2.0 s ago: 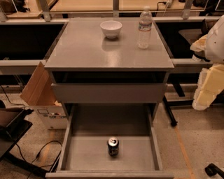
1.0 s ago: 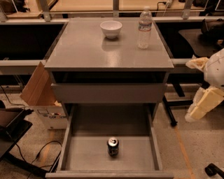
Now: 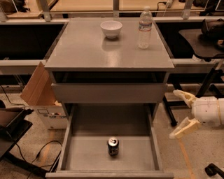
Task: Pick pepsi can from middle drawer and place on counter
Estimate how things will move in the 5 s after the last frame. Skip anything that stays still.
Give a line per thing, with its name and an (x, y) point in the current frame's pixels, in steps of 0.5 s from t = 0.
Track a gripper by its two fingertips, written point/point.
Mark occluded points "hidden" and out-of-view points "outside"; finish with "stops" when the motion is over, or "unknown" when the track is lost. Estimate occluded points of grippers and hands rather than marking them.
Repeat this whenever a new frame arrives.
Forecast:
blue Pepsi can: (113, 147) (113, 147) (113, 147) (113, 147) (113, 147) (113, 147) (113, 147) (113, 144) (114, 136) (116, 128) (114, 101)
robot gripper: (174, 92)/(171, 137) (169, 97)/(165, 140) (154, 110)/(150, 149) (142, 116)/(138, 152) (130, 121)/(126, 155) (123, 126)/(118, 157) (117, 131)/(112, 156) (113, 132)/(109, 149) (115, 124)/(109, 141) (117, 115)/(109, 132) (114, 89)/(106, 105)

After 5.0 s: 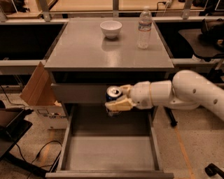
blue Pepsi can: (114, 101) (105, 68) (91, 47) (74, 47) (68, 46) stops
robot gripper: (114, 89)/(106, 105) (105, 56)/(96, 70) (89, 36)/(80, 47) (73, 37)/(64, 45) (66, 37)/(58, 45) (65, 38)/(57, 45) (65, 38)/(56, 45) (65, 36)/(57, 48) (65, 33)/(55, 48) (66, 30)/(53, 47) (71, 23)/(59, 44)

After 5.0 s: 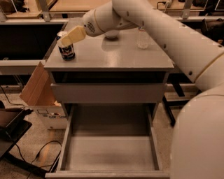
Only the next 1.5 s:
robot gripper: (71, 23)/(59, 44) (89, 22)/(76, 46) (99, 24)/(85, 50) (104, 27)/(89, 53)

